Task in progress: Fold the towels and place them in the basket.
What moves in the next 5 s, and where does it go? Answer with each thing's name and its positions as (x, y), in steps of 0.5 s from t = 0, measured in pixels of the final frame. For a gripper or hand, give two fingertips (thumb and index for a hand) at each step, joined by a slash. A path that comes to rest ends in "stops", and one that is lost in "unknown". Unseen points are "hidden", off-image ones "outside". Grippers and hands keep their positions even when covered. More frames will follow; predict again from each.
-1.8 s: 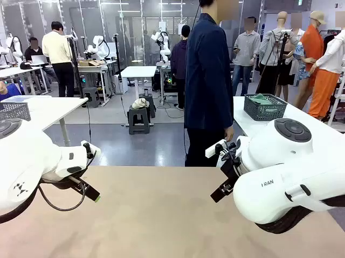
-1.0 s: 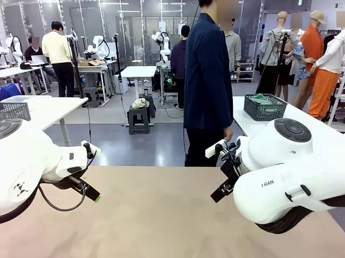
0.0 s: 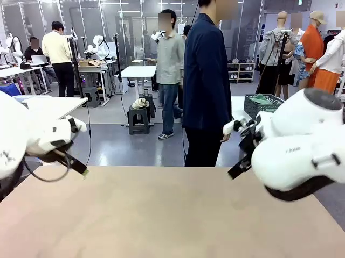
dark perforated basket: (265, 107) (265, 107) (265, 107) (265, 107) (265, 107) (265, 107) (265, 105) (264, 98) (264, 91) (264, 83) (267, 73)
hand on the left: (227, 139)/(222, 142) (226, 138)/(220, 140) (225, 137)/(219, 140) (223, 134)/(217, 136) (226, 129)/(220, 132) (235, 121)/(230, 125) (245, 112)/(240, 118) (255, 98)/(251, 105) (264, 84)/(263, 92) (273, 72)/(272, 81) (275, 65)/(276, 73)
robot's left gripper: (87, 177)/(70, 167) (64, 135)/(48, 127) (36, 108)/(21, 100) outside outside outside outside outside outside outside outside
robot's right gripper: (247, 167)/(229, 179) (276, 126)/(258, 137) (301, 93)/(282, 105) (329, 71)/(310, 85) (340, 61)/(329, 73) outside/(340, 75) outside/(340, 76) outside/(340, 76) outside outside outside

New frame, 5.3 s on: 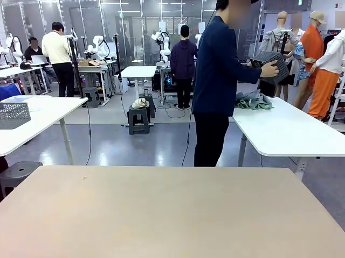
dark perforated basket: (270, 68) (265, 94) (263, 114) (278, 124) (314, 128) stops
light blue towel: (252, 99) hidden hidden (252, 99) (252, 99) (252, 99) (252, 99) (251, 97) (249, 86) (249, 95) (222, 118)
hand on the left: (277, 61)/(279, 68) (275, 87)/(273, 94) (274, 107)/(272, 113) (250, 122)/(248, 128) (190, 138)/(185, 141) (208, 138)/(201, 141) (225, 139)/(218, 142) (237, 141)/(229, 143) (230, 145)/(221, 148) (245, 107)/(243, 112) (219, 98)/(219, 105)
hand on the right: (250, 63)/(253, 65) (254, 81)/(258, 83) (257, 96)/(262, 98) (270, 105)/(277, 107) (297, 109)/(308, 110) (278, 105)/(284, 106) (259, 100)/(261, 103) (245, 92)/(244, 95) (251, 72)/(253, 70) (249, 72)/(254, 72) (223, 98)/(227, 100)

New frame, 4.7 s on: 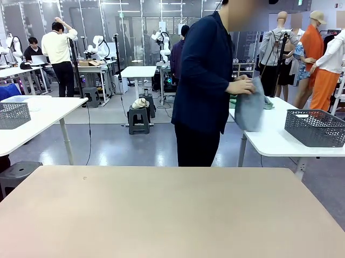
light blue towel: (250, 105) (203, 127) (164, 145) (159, 135) (156, 196) (154, 208) (153, 212) stops
hand on the left: (252, 84)/(254, 91) (197, 106)/(195, 114) (149, 122)/(146, 128) (118, 107)/(117, 114) (112, 134)/(108, 144) (119, 170)/(111, 175) (119, 182)/(109, 184) (130, 167)/(123, 168) (123, 164)/(119, 167) (166, 166)/(162, 170) (198, 151)/(193, 155)
hand on the right: (245, 79)/(251, 80) (208, 110)/(212, 113) (188, 130)/(191, 133) (199, 108)/(199, 114) (213, 134)/(217, 144) (200, 171)/(204, 176) (194, 181)/(199, 184) (201, 161)/(207, 166) (203, 137)/(206, 141) (209, 130)/(210, 134) outside
robot's left gripper: outside outside outside outside outside outside outside outside outside (13, 97)/(28, 87) (43, 174)/(60, 157)
robot's right gripper: outside outside outside outside outside outside outside outside outside (291, 56)/(291, 68) (235, 142)/(237, 161)

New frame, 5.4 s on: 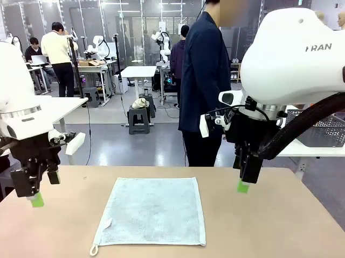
green towel: hidden hidden hidden hidden hidden (238, 112) (259, 100) (276, 101) (261, 119) (259, 118) (257, 117)
hand on the left: (224, 139)/(217, 144) (222, 147)/(213, 150) outside (258, 91)/(257, 97) (254, 99)/(252, 106) (253, 104)/(250, 111) (270, 87)/(268, 93) (271, 91)/(270, 97) (252, 118)/(249, 124) (257, 116)/(253, 122) (274, 113)/(271, 119)
hand on the right: outside outside outside (246, 82)/(250, 80) (242, 85)/(245, 85) (239, 87)/(242, 88) (250, 76)/(255, 77) (261, 66)/(264, 69) outside outside outside
robot's left gripper: (39, 205)/(56, 184) (38, 206)/(56, 185) (49, 212)/(65, 190) (76, 237)/(89, 213) (80, 255)/(92, 229) (86, 256)/(96, 230) (89, 255)/(100, 229) (89, 255)/(100, 229) (89, 257)/(100, 231) stops
robot's right gripper: (237, 170)/(240, 191) (237, 170)/(241, 191) (229, 174)/(233, 197) (211, 205)/(213, 231) (202, 228)/(202, 255) (200, 234)/outside (201, 233)/outside (201, 234)/outside (200, 236)/outside (200, 234)/outside (201, 234)/(201, 257)

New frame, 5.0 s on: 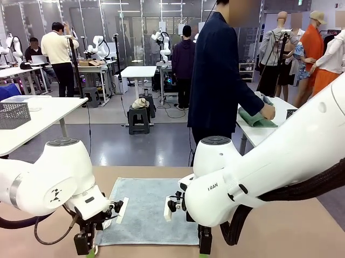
light blue towel: (153, 211) (153, 211) (153, 211) (153, 211) (153, 211) (153, 211) (153, 210) (153, 207) (153, 202) (153, 196) (154, 191)
green towel: (257, 117) (258, 118) (258, 119) (258, 117) (258, 112) (257, 107) (259, 113) (259, 117) hidden hidden hidden
hand on the left: (274, 113)/(271, 119) (278, 117)/(275, 123) (280, 122)/(276, 127) (271, 126)/(268, 130) (249, 131)/(245, 135) (227, 135)/(223, 140) outside outside outside outside outside
hand on the right: outside outside outside outside outside (256, 91)/(261, 92) (263, 106)/(268, 105) (261, 121)/(268, 118) outside outside outside
robot's left gripper: outside/(100, 233) (93, 256)/(101, 235) (97, 249)/(100, 239) (99, 244)/(99, 243) (98, 244)/(99, 242) (99, 244)/(99, 242) (100, 234)/(101, 232) (101, 227)/(102, 226) (109, 204)/(110, 203) (110, 183)/(110, 182) (112, 177)/(112, 176)
robot's right gripper: (201, 234)/(201, 257) (200, 234)/(201, 255) (200, 239)/(201, 248) (201, 240)/(201, 242) (200, 240)/(200, 242) (200, 240)/(200, 241) (200, 230)/(200, 232) (199, 223)/(199, 225) (196, 202)/(196, 203) (194, 186)/(194, 187) (193, 175)/(193, 176)

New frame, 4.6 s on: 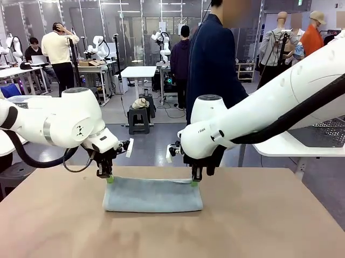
green towel: hidden hidden (267, 132) (274, 135) (274, 136) (274, 135) (274, 135) (274, 135) (274, 135) (274, 135) hidden
hand on the left: outside outside outside (284, 138)/(279, 144) (274, 137)/(269, 143) outside outside outside outside outside outside
robot's left gripper: (111, 181)/(111, 180) (112, 177)/(112, 176) (115, 175)/(115, 174) (117, 177)/(118, 173) (116, 172)/(118, 165) (106, 160)/(109, 151) (78, 151)/(85, 138) (65, 156)/(74, 142) (65, 157)/(74, 145) (66, 155)/(75, 144) (65, 154)/(73, 144)
robot's right gripper: (194, 183)/(194, 184) (193, 175)/(193, 176) (194, 178)/(194, 179) (196, 176)/(195, 179) (195, 170)/(195, 176) (201, 160)/(197, 165) (209, 155)/(200, 160) (215, 167)/(199, 164) (213, 168)/(198, 164) (214, 168)/(198, 164) (214, 178)/(195, 173)

